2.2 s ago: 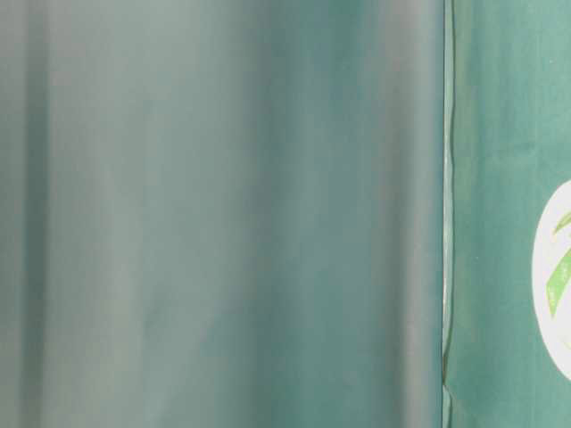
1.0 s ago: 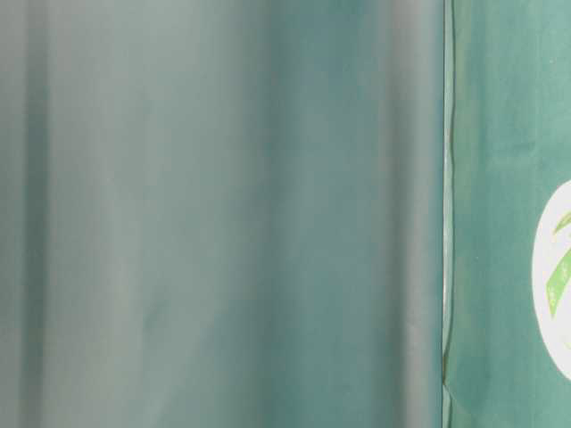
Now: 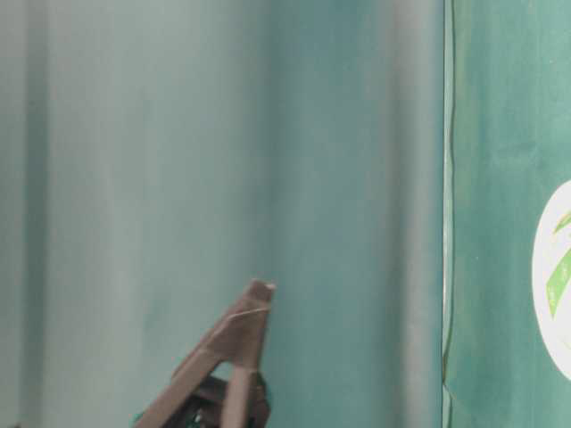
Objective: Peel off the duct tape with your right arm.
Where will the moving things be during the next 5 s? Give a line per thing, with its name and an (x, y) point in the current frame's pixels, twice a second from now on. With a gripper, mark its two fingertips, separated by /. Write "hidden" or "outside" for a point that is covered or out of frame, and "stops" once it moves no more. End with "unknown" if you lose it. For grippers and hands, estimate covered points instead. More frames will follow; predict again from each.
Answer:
white duct tape roll: (557, 280) (557, 280) (557, 280) (557, 280) (557, 280) (557, 282) (533, 287) (423, 294) (335, 293) (330, 291) (341, 290)
left gripper: (272, 288)/(260, 282) (398, 316)/(370, 283) (522, 328)/(469, 291) (569, 315)/(549, 279) (569, 320)/(569, 280) (569, 324)/(569, 289) (569, 319)/(554, 297) (486, 322)/(447, 303) (391, 328)/(354, 305) (387, 330)/(350, 304) (397, 329)/(360, 302)

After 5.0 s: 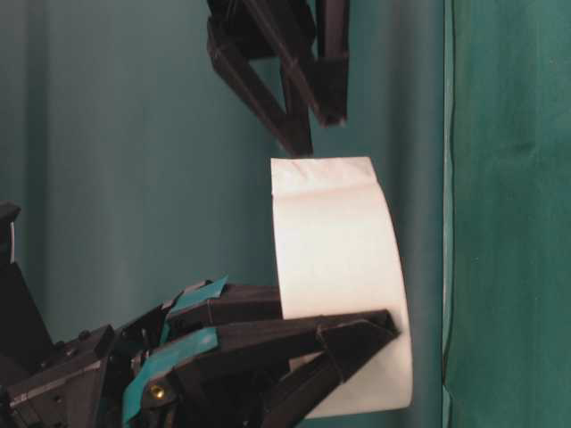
white duct tape roll: (341, 290) (341, 290) (341, 289) (343, 286) (343, 285) (341, 285) (343, 287) (352, 289) (370, 289) (370, 289) (367, 283)
left gripper: (397, 329)/(360, 302) (397, 328)/(360, 302) (397, 327)/(360, 301) (399, 332)/(362, 304) (400, 333)/(362, 305) (399, 333)/(362, 305) (404, 339)/(366, 309) (416, 348)/(378, 316) (442, 358)/(402, 325) (442, 358)/(403, 325) (431, 340)/(397, 313)
right gripper: (334, 123)/(302, 156) (346, 155)/(307, 175) (351, 152)/(314, 174) (336, 173)/(316, 177) (328, 182)/(317, 180) (322, 183)/(312, 180) (323, 187)/(313, 184) (329, 195)/(319, 190) (337, 203)/(327, 199) (338, 205)/(328, 200) (344, 207)/(333, 203)

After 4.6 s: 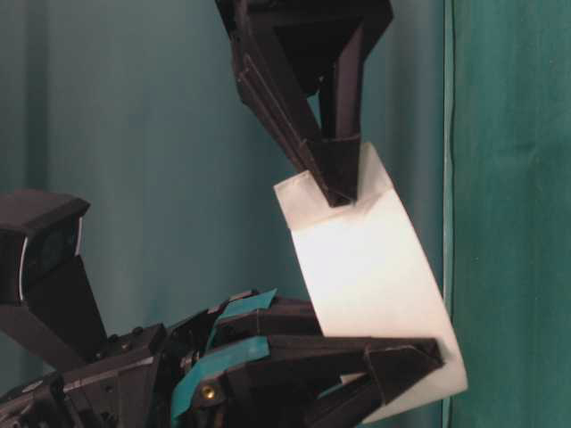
white duct tape roll: (372, 291) (367, 282) (366, 284) (365, 293) (364, 300) (364, 304) (367, 308) (369, 311) (374, 316) (398, 338) (398, 334)
left gripper: (443, 359)/(404, 326) (429, 337)/(396, 311) (425, 332)/(394, 307) (416, 323)/(390, 303) (413, 324)/(389, 305) (414, 331)/(390, 311) (418, 338)/(392, 316) (422, 346)/(394, 321) (425, 355)/(396, 329) (422, 377)/(397, 352) (445, 372)/(416, 347)
right gripper: (341, 206)/(331, 202) (344, 207)/(334, 203) (347, 218)/(336, 213) (349, 242)/(337, 236) (347, 253)/(336, 247) (345, 257)/(334, 249) (347, 254)/(335, 247) (348, 252)/(336, 245) (353, 243)/(340, 241) (393, 170)/(358, 216) (376, 114)/(341, 172)

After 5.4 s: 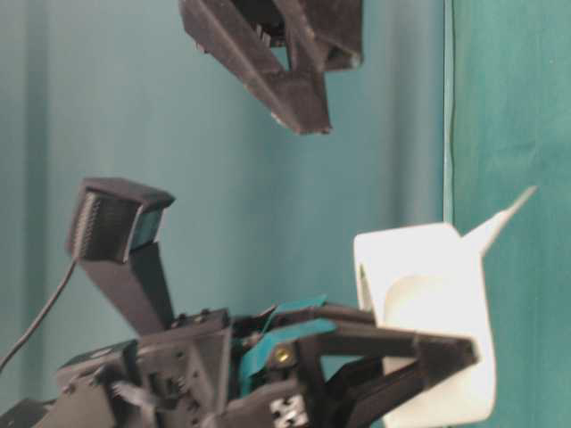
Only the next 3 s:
white duct tape roll: (426, 325) (523, 307) (540, 298) (542, 300) (549, 308) (553, 313) (553, 313)
left gripper: (476, 355)/(443, 333) (569, 332)/(569, 312) (569, 346)/(569, 324) (569, 348)/(569, 325) (569, 354)/(568, 322) (543, 371)/(529, 343) (443, 385)/(423, 358)
right gripper: (344, 67)/(315, 133) (342, 62)/(314, 129) (342, 62)/(314, 129) (342, 62)/(314, 129) (345, 61)/(317, 128) (351, 57)/(322, 125) (349, 57)/(319, 125)

